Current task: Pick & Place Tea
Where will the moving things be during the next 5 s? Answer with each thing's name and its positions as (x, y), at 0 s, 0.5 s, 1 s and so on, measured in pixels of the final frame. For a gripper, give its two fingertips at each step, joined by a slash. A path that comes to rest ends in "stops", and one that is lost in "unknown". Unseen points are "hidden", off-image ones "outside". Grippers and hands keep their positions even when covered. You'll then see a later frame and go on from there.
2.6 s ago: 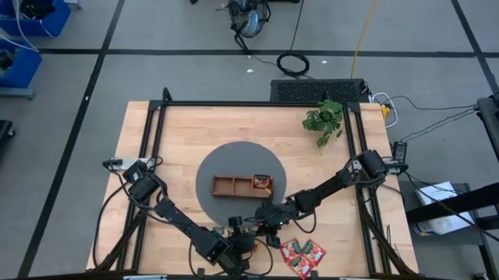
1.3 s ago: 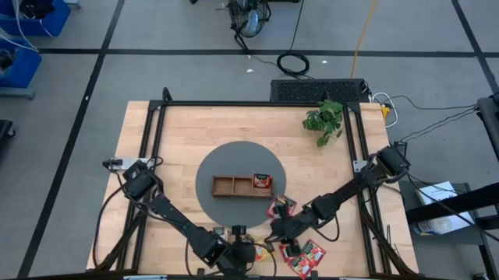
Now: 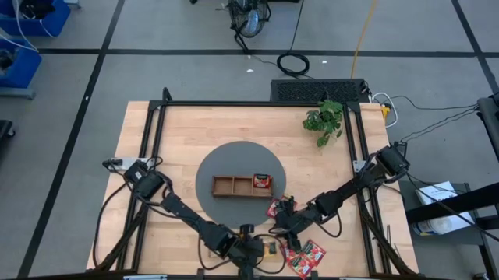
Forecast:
robot's left gripper: (260, 253)/(260, 255) (259, 251)/(259, 253) (259, 249)/(259, 251) (262, 246)/(262, 248) (263, 245)/(263, 247) (263, 253)/(263, 255) (259, 231)/(260, 233) (257, 219)/(259, 233) (263, 213)/(266, 228) (264, 219)/(265, 222) (263, 221)/(263, 222)
robot's right gripper: (274, 238)/(273, 230) (277, 242)/(276, 234) (282, 247)/(281, 240) (281, 245)/(280, 239) (279, 241)/(279, 240) (277, 240)/(277, 240) (274, 225)/(274, 225) (274, 224)/(274, 224) (270, 219)/(270, 219) (267, 218)/(267, 218) (268, 222)/(268, 220)

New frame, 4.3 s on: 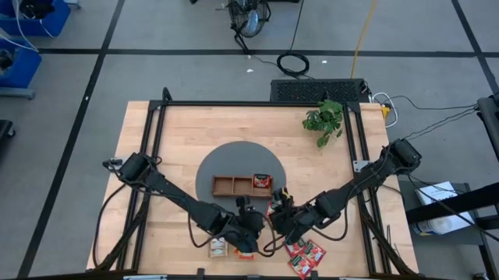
robot's left gripper: (264, 216)/(266, 225) (264, 221)/(264, 221) (262, 222)/(262, 223) (263, 223)/(263, 224) (269, 218)/(270, 219) (269, 218)/(270, 219) (269, 221)/(269, 222) (264, 221)/(264, 228) (248, 224)/(248, 233) (227, 252)/(227, 253) (214, 256)/(214, 259)
robot's right gripper: (268, 217)/(268, 217) (267, 218)/(267, 218) (272, 219)/(271, 208) (282, 221)/(281, 209) (276, 224)/(276, 214) (273, 219)/(273, 214) (273, 218)/(273, 218) (274, 217)/(274, 217) (275, 212)/(275, 212) (265, 194)/(265, 194) (250, 179)/(250, 179)

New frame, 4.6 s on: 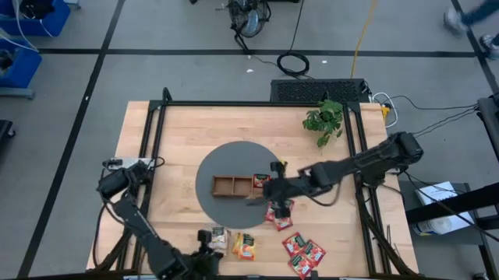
robot's left gripper: (224, 255)/(224, 256) (213, 257)/(213, 259) (212, 258)/(212, 258) (213, 257)/(213, 259) (213, 256)/(213, 258) (214, 255)/(214, 258) (216, 252)/(216, 255) (216, 252)/(216, 255) (215, 253)/(215, 256) stops
robot's right gripper: (262, 190)/(262, 190) (247, 178)/(247, 178) (251, 176)/(251, 176) (247, 176)/(247, 176) (252, 175)/(252, 175) (249, 177)/(249, 177) (256, 174)/(256, 174) (251, 178)/(250, 176) (243, 181)/(242, 173) (241, 188)/(238, 181) (243, 182)/(241, 177)

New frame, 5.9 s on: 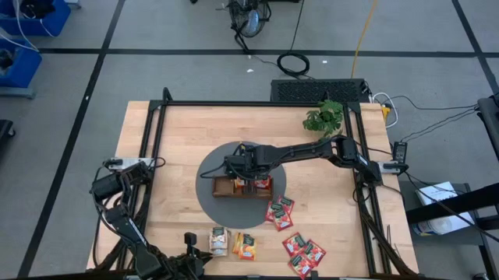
robot's left gripper: (214, 255)/(214, 258) (214, 255)/(214, 258) (216, 253)/(216, 255) (217, 252)/(217, 255) (218, 251)/(219, 253) (212, 244)/(213, 246) (213, 241)/(214, 244) (214, 242)/(215, 245) (216, 240)/(217, 243) stops
robot's right gripper: (242, 172)/(242, 172) (243, 178)/(242, 171) (250, 172)/(250, 162) (264, 207)/(264, 206) (258, 233)/(258, 233) (239, 237)/(236, 230) (234, 238)/(232, 231) (231, 236)/(230, 229) (229, 239)/(227, 233) (232, 241)/(231, 235) (239, 241)/(236, 234)

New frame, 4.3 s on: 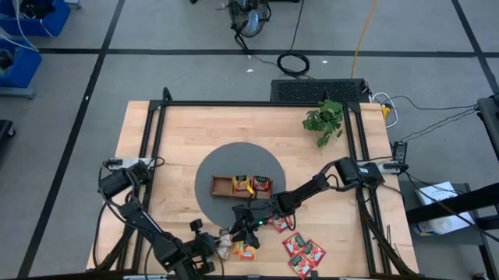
beige tea packet: (223, 237) (224, 239) (225, 240) (226, 240) (225, 241) (223, 241) (223, 239) (226, 236) (235, 238) (251, 250) (267, 252)
robot's left gripper: (219, 239)/(220, 242) (218, 240)/(219, 243) (219, 238)/(220, 241) (219, 238)/(220, 241) (221, 236)/(222, 238) (221, 236)/(222, 238) (221, 235)/(222, 238) (220, 233)/(221, 235) (220, 224)/(222, 226) (234, 225)/(235, 232) (256, 225)/(253, 247)
robot's right gripper: (230, 241)/(229, 235) (238, 241)/(236, 234) (236, 238)/(233, 231) (236, 238)/(233, 231) (234, 236)/(231, 229) (231, 237)/(229, 232) (229, 228)/(229, 228) (233, 225)/(233, 225) (244, 233)/(244, 233) (264, 245)/(264, 245) (279, 246)/(279, 246)

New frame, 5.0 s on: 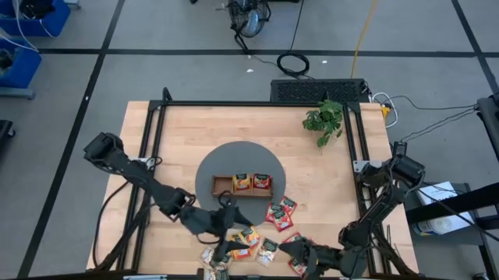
beige tea packet: (267, 252) (263, 249) (258, 242) (253, 232) (242, 208) (227, 187) (218, 180) (221, 180) stops
robot's left gripper: (256, 225)/(253, 247) (263, 233)/(258, 252) (264, 237)/(260, 250) (259, 236)/(259, 236) (248, 212)/(248, 212) (231, 184)/(230, 184) (223, 178)/(223, 178) (227, 179)/(227, 179) (228, 178)/(228, 180) (230, 172)/(231, 180) (220, 205)/(218, 211)
robot's right gripper: (279, 246)/(279, 246) (274, 245)/(274, 245) (267, 238)/(267, 238) (267, 233)/(267, 233) (273, 222)/(273, 218) (281, 217)/(280, 212) (280, 219)/(279, 214) (279, 211)/(278, 207) stops

